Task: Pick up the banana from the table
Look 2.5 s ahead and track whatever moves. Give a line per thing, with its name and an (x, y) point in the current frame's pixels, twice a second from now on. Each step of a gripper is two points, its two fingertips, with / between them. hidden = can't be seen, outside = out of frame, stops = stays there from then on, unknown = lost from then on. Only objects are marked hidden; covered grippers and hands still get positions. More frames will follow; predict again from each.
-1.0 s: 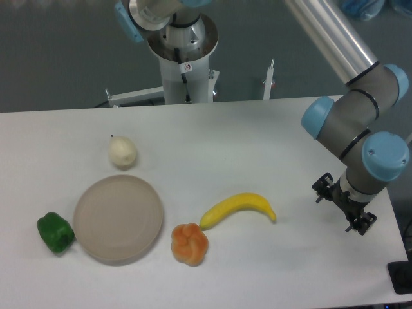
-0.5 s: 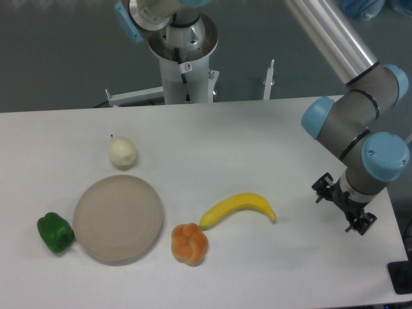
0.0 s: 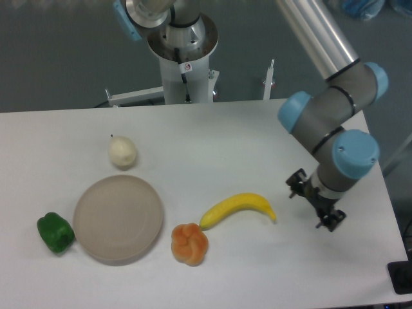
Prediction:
yellow banana: (238, 206) (238, 206) (238, 207) (240, 208) (248, 210) (280, 212)
gripper: (321, 224)/(296, 197) (281, 222)/(258, 195) (260, 217)/(239, 190) (243, 216)/(224, 190) (237, 209)/(235, 207) (269, 211)/(267, 210)

